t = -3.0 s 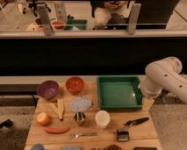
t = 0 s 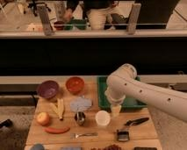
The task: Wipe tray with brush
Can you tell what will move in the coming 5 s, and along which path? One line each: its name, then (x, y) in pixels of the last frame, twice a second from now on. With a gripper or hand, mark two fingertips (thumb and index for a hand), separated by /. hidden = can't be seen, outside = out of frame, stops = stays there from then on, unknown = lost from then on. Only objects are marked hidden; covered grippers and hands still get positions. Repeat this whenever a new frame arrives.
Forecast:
human hand on the left: (70, 18)/(67, 21) (82, 29)/(78, 32) (59, 7)/(55, 10) (51, 21)/(47, 23) (60, 12)/(56, 13) (65, 11)/(61, 13) (70, 11)/(66, 12) (75, 10)/(72, 12) (80, 9)/(77, 11) (84, 8)/(83, 11) (89, 8)/(88, 10)
human hand on the right: (114, 3)/(112, 6) (115, 3)/(113, 6) (115, 3)/(112, 6) (110, 4)/(108, 7) (111, 3)/(109, 5) (112, 4)/(111, 6) (113, 5)/(112, 8) (114, 6)/(114, 9) (116, 7)/(115, 10) (117, 8)/(117, 12) (118, 10)/(119, 13)
robot's right gripper: (114, 115)/(106, 95) (107, 116)/(98, 96) (107, 115)/(99, 95) (124, 117)/(117, 94) (138, 131)/(130, 106) (140, 129)/(134, 106) (144, 132)/(140, 109) (139, 131)/(135, 111) (137, 133)/(132, 111) (134, 135)/(129, 113) (132, 136)/(127, 115)

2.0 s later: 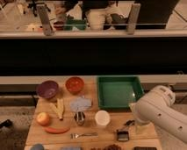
human hand on the left: (60, 12)/(56, 13) (65, 11)/(61, 13) (70, 11)/(66, 12) (75, 10)/(72, 12) (80, 9)/(77, 11) (84, 8)/(83, 11) (89, 8)/(88, 10) (94, 7)/(94, 10) (99, 6)/(99, 9) (104, 5)/(104, 8) (109, 5)/(110, 8)
human hand on the right: (111, 3)/(109, 5) (112, 4)/(111, 6) (113, 5)/(112, 8) (114, 6)/(114, 9) (116, 7)/(115, 10) (117, 8)/(117, 12) (118, 10)/(119, 13) (119, 11)/(120, 14) (120, 12)/(122, 16) (121, 13)/(123, 17) (122, 14)/(125, 18)
robot's right gripper: (138, 131)/(130, 106) (140, 129)/(134, 106) (144, 132)/(140, 109) (139, 131)/(135, 111) (137, 133)/(132, 111) (134, 135)/(129, 113) (132, 136)/(127, 115) (130, 133)/(126, 120) (131, 131)/(128, 121) (130, 127)/(130, 125) (132, 125)/(131, 123)

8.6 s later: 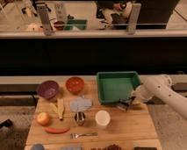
black-handled brush: (132, 102) (134, 99) (134, 91) (131, 87) (126, 86) (121, 87) (119, 88) (120, 89) (124, 90) (128, 90) (130, 90)
human hand on the left: (121, 6)/(121, 10) (118, 5)/(119, 9) (113, 4)/(114, 8) (106, 4)/(106, 7) (95, 3)/(94, 6) (92, 3)/(91, 6) (91, 4)/(90, 7) stops
human hand on the right: (124, 4)/(122, 8) (122, 4)/(120, 7) (117, 3)/(115, 6) (125, 10)/(127, 14) (124, 13)/(125, 17) stops
robot's right gripper: (132, 100)/(132, 98) (136, 98)/(135, 96) (135, 90)/(135, 88) (132, 84)/(132, 83) (124, 83)/(124, 82) (121, 82)/(120, 81) (120, 84)/(120, 82) (122, 85)/(121, 84) (126, 86)/(126, 85) (131, 87)/(131, 85) (132, 84)/(132, 83)

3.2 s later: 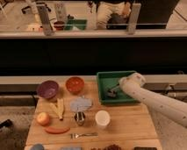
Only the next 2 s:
black-handled brush: (119, 88) (122, 90) (126, 90) (129, 90) (131, 90)
robot's right gripper: (120, 84)/(120, 83) (123, 86)/(122, 84) (128, 87)/(127, 85) (133, 86)/(132, 85) (132, 84)/(132, 83)

